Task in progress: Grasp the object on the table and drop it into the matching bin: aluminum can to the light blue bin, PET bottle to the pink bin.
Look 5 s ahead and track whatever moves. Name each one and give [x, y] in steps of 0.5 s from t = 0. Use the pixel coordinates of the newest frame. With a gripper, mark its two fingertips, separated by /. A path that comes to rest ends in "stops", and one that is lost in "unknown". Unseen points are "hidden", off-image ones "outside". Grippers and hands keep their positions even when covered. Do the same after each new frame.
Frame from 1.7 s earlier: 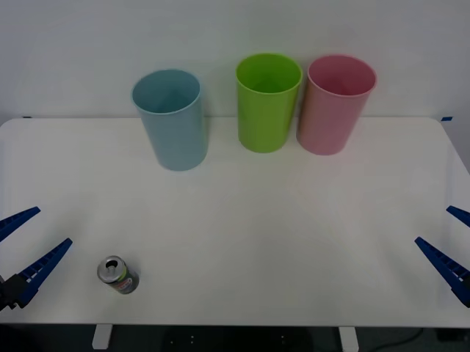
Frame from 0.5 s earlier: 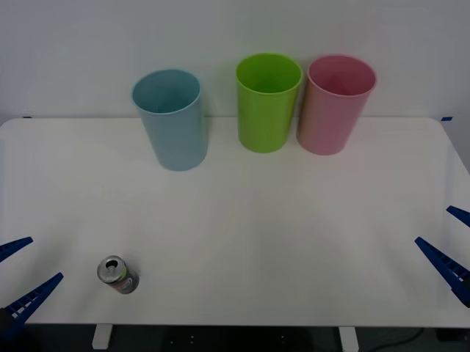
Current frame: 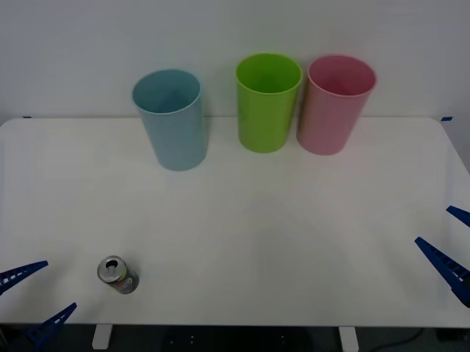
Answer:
black Pepsi can: [118, 275] [118, 275] [118, 275] [118, 275] [118, 275] [118, 275] [118, 275] [101, 274] [73, 271] [47, 257] [54, 205]
robot's left gripper: [71, 302]/[44, 264] [91, 307]/[66, 270] [110, 303]/[84, 267] [129, 296]/[103, 263] [142, 288]/[116, 255] [146, 286]/[121, 255] [135, 272]/[130, 266] [122, 268]/[120, 266] [92, 268]/[90, 266] [61, 248]/[58, 247] [63, 196]/[61, 195]

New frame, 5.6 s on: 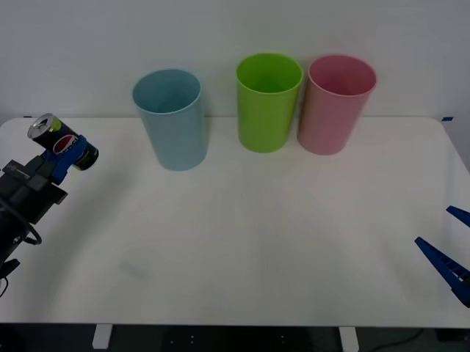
black Pepsi can: [63, 142] [77, 100] [96, 63] [125, 46] [137, 40] [146, 37] [150, 37] hidden hidden hidden hidden
robot's left gripper: [78, 133]/[77, 133] [88, 91]/[86, 90] [111, 55]/[109, 55] [138, 40]/[136, 40] [148, 36]/[146, 36] [157, 32]/[155, 32] [166, 34]/[151, 31] [178, 39]/[140, 31] [161, 51]/[123, 43] [125, 81]/[89, 68] [82, 123]/[49, 103]

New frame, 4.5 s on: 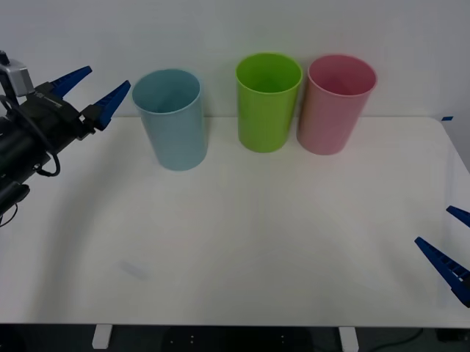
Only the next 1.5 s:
robot's left gripper: [122, 84]/[87, 70] [79, 126]/[46, 106] [37, 174]/[1, 150] [12, 208]/outside

